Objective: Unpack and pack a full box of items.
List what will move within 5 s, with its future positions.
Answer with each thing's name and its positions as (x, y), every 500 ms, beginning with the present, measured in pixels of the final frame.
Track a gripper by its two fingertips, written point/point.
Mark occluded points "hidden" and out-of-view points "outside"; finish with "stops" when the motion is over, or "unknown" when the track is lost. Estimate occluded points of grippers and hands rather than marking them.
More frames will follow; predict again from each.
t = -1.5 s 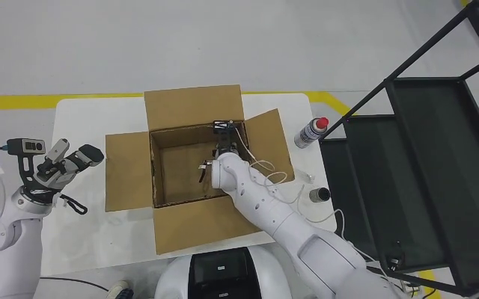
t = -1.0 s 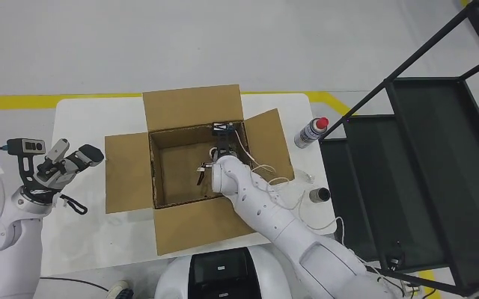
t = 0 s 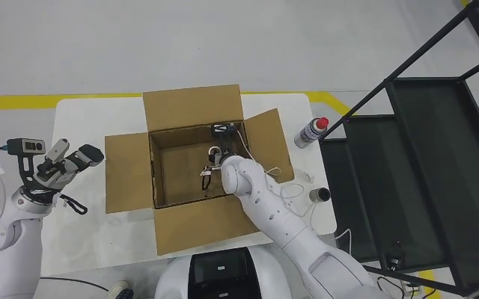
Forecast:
white tape roll: (215, 152) (213, 153) (211, 154) (210, 158) (235, 157) (267, 155) (281, 169) (294, 183) (297, 192) (292, 197) (288, 203)
robot's right gripper: (209, 151)/(225, 150) (210, 153)/(225, 152) (215, 153)/(216, 153) (215, 156)/(215, 156) (220, 155)/(221, 154) (269, 152)/(269, 152) (311, 166)/(311, 166) (305, 181)/(306, 181) (297, 195)/(298, 195) (294, 200)/(294, 200) (292, 201)/(293, 201)

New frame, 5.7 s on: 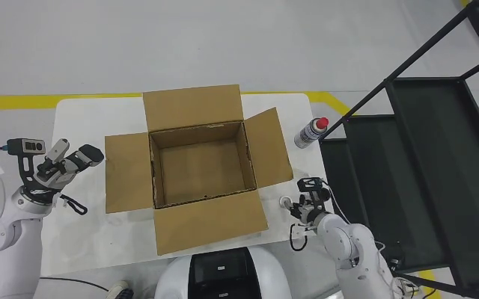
white tape roll: (286, 202) (286, 202) (286, 202) (286, 202) (286, 202) (285, 203) (285, 205) (294, 200) (289, 192) (256, 185) (238, 178)
robot's right gripper: (282, 202)/(301, 200) (279, 207)/(311, 200) (278, 208)/(309, 199) (282, 204)/(302, 201) (284, 202)/(301, 201) (283, 203)/(296, 202) (290, 202)/(291, 202) (299, 197)/(299, 197) (295, 187)/(296, 186) (263, 182)/(264, 181) (229, 167)/(229, 167)

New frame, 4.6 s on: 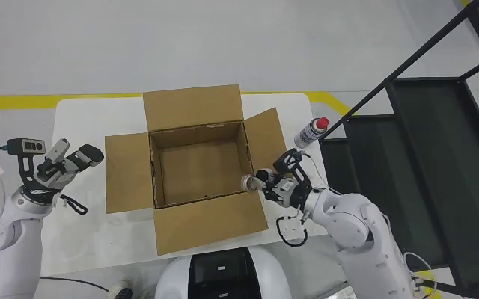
white tape roll: (249, 183) (236, 176) (223, 169) stops
robot's right gripper: (253, 178)/(254, 178) (226, 164)/(227, 164) (224, 163)/(224, 163) (215, 166)/(229, 162) (212, 178)/(249, 162) (280, 167)/(310, 158) (300, 165)/(336, 167) (303, 177)/(339, 182) (309, 183)/(345, 192) (306, 186)/(339, 196) (311, 188)/(325, 193)

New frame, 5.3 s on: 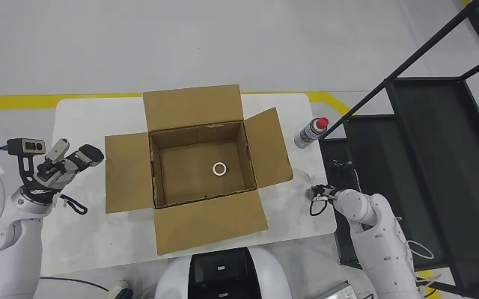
dark metal cylinder: (316, 194) (309, 193) (308, 194) (308, 194) (309, 193) (313, 184) (295, 167) (277, 154) (250, 161) (220, 173) (219, 173)
robot's right gripper: (309, 186)/(323, 191) (300, 186)/(315, 190) (294, 186)/(323, 194) (293, 189)/(322, 195) (299, 190)/(314, 193) (305, 183)/(322, 184) (286, 167)/(304, 161) (264, 153)/(284, 146) (232, 173)/(251, 163) (211, 174)/(228, 163) (209, 174)/(226, 164)

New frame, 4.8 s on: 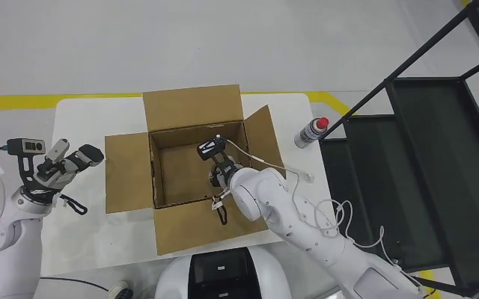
dark metal cylinder: (219, 173) (219, 173) (210, 165) (203, 165) (201, 169) stops
robot's right gripper: (209, 174)/(226, 164) (209, 174)/(226, 164) (199, 161)/(216, 150) (192, 170)/(207, 159) (189, 174)/(204, 164) (180, 178)/(212, 155) (196, 178)/(234, 151) (196, 179)/(234, 151) (233, 155)/(271, 127) (289, 160)/(321, 138) (297, 151)/(334, 132)

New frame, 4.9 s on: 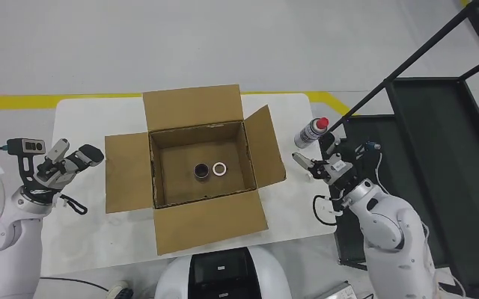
spray can with red cap: (311, 132) (311, 132) (311, 132) (311, 132) (311, 132) (311, 132) (311, 131) (324, 119) (273, 126) (223, 134) (216, 136)
robot's right gripper: (291, 157)/(325, 135) (300, 154)/(338, 142) (297, 158)/(332, 147) (300, 149)/(332, 141) (298, 139)/(329, 131) (296, 133)/(326, 126) (301, 129)/(316, 125) (317, 117)/(335, 107) (269, 140)/(283, 114) (211, 142)/(219, 122) (211, 142)/(219, 124)

